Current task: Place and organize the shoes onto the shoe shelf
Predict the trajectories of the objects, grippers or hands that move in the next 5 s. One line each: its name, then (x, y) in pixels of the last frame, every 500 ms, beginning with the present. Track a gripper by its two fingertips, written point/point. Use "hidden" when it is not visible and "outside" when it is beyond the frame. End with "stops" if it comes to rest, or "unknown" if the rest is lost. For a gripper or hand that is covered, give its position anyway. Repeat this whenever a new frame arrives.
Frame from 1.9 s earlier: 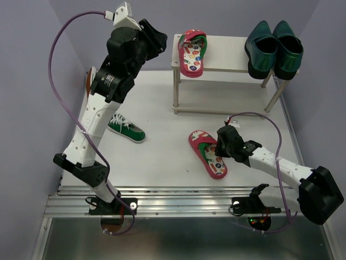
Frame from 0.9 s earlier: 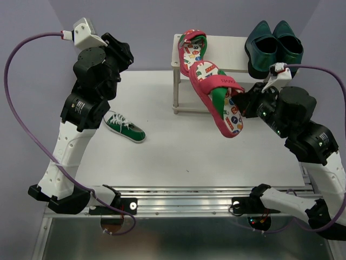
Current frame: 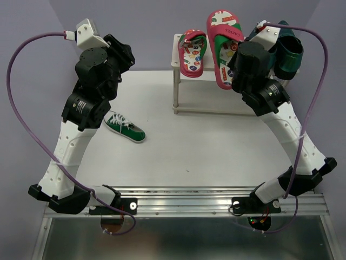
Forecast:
red patterned sandal: (226, 49) (229, 46) (233, 44) (230, 45) (227, 46) (225, 50) (223, 53) stops
robot's left gripper: (119, 51)/(128, 45) (118, 53)/(127, 48) (111, 54)/(121, 49) (111, 55)/(121, 50) (109, 55)/(119, 50) (108, 57)/(118, 51) (100, 60)/(109, 54) (100, 77)/(111, 72) (91, 85)/(103, 79) (97, 113)/(112, 105) (119, 127)/(133, 119)
robot's right gripper: (242, 50)/(242, 51) (244, 48)/(244, 49) (244, 47)/(245, 48) (239, 47)/(240, 47) (239, 47)/(240, 47) (233, 42)/(241, 50) (225, 38)/(242, 50) (220, 30)/(241, 29) (166, 132)/(181, 120) (181, 153)/(197, 144) (181, 150)/(197, 143)

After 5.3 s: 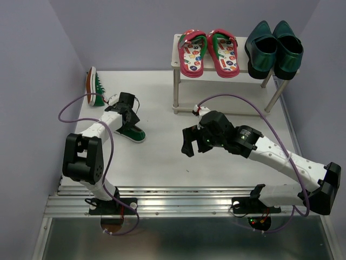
green lace-up sneaker: (124, 127) (136, 133) (174, 148) (196, 147) (196, 147) (195, 147) (205, 131) (209, 110) (203, 101) (201, 98) (203, 98)
robot's left gripper: (125, 129)/(134, 123) (137, 131)/(137, 131) (175, 152)/(175, 152) (191, 140)/(205, 141) (150, 116)/(162, 113) (141, 119)/(153, 116) (135, 117)/(147, 112) (133, 115)/(145, 111) (131, 114)/(143, 110) (129, 114)/(141, 109) (128, 113)/(139, 108)
robot's right gripper: (182, 150)/(198, 143) (182, 149)/(199, 142) (195, 141)/(214, 139) (209, 144)/(228, 147) (195, 153)/(213, 155) (195, 156)/(197, 157) (208, 143)/(208, 143) (215, 117)/(215, 117) (207, 107)/(207, 107) (206, 105)/(206, 105) (208, 108)/(208, 108)

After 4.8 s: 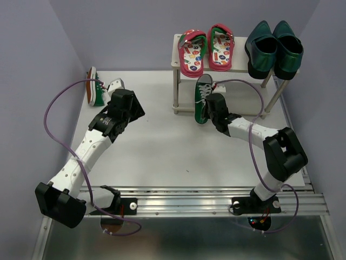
green lace-up sneaker: (203, 99) (202, 97) (201, 97) (201, 97) (201, 97) (203, 96) (206, 94) stops
robot's left gripper: (129, 114)/(141, 109) (126, 113)/(138, 108) (125, 113)/(137, 108) (126, 114)/(137, 108) (126, 113)/(138, 108) (127, 113)/(138, 108) (127, 113)/(138, 108) (120, 108)/(133, 102) (97, 104)/(114, 97) (92, 99)/(108, 97) (82, 94)/(97, 90)
robot's right gripper: (208, 108)/(208, 108) (207, 105)/(207, 105) (203, 98)/(213, 100) (200, 103)/(214, 105) (198, 111)/(209, 111) (206, 107)/(206, 107) (208, 103)/(208, 103) (201, 102)/(215, 105) (200, 108)/(217, 111) (203, 123)/(219, 126) (203, 130)/(219, 133)

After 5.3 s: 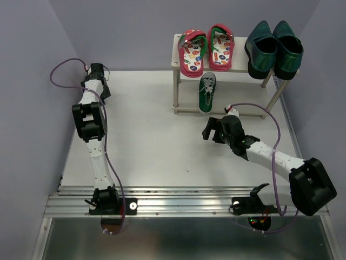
green lace-up sneaker: hidden (96, 87) (124, 83) (148, 120) (153, 130) (158, 135) (161, 136) (156, 136) (147, 135) (142, 136) (143, 136)
robot's left gripper: (90, 102)/(102, 99) (95, 101)/(100, 100) (121, 100)/(126, 97) (146, 134)/(150, 130) (146, 139)/(154, 129) (126, 118)/(140, 109) (120, 120)/(134, 111) (118, 121)/(133, 112) (119, 130)/(134, 122) (115, 128)/(130, 119) (111, 125)/(125, 115)
robot's right gripper: (203, 133)/(219, 135) (204, 134)/(220, 136) (205, 129)/(222, 132) (207, 131)/(223, 134) (209, 132)/(225, 135) (197, 136)/(214, 138) (173, 144)/(190, 143) (161, 140)/(178, 140) (143, 135)/(158, 133) (141, 141)/(157, 137) (132, 153)/(146, 147)

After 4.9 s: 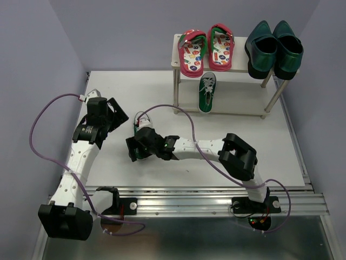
green lace-up sneaker: (142, 136) (145, 140) (191, 151) (195, 153) (197, 153) (213, 155) (227, 156) (224, 158) stops
robot's left gripper: (111, 125)/(125, 115) (111, 125)/(125, 115) (116, 122)/(129, 114) (119, 120)/(132, 111) (119, 120)/(132, 111) (121, 120)/(133, 111) stops
robot's right gripper: (131, 154)/(146, 147) (153, 150)/(153, 149) (197, 160)/(198, 160) (194, 164)/(212, 162) (197, 162)/(201, 162) (209, 157)/(209, 157) (225, 155)/(225, 155) (210, 157)/(223, 158) (215, 155)/(232, 161) (210, 162)/(228, 168) (210, 172)/(223, 175)

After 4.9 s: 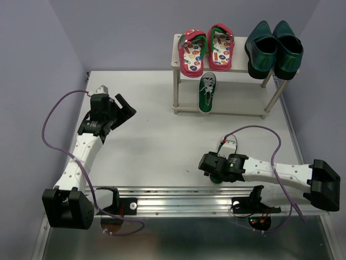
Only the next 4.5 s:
green lace-up sneaker: (223, 159) (223, 159) (223, 159) (223, 159) (223, 159) (223, 158) (226, 145) (232, 128) (236, 112) (232, 100)
robot's right gripper: (208, 171)/(223, 174) (212, 175)/(224, 179) (213, 174)/(226, 179) (210, 164)/(227, 170) (208, 173)/(225, 177) (215, 176)/(219, 177) (218, 167)/(219, 167) (225, 149)/(225, 149) (230, 131)/(231, 131) (231, 117)/(231, 117)

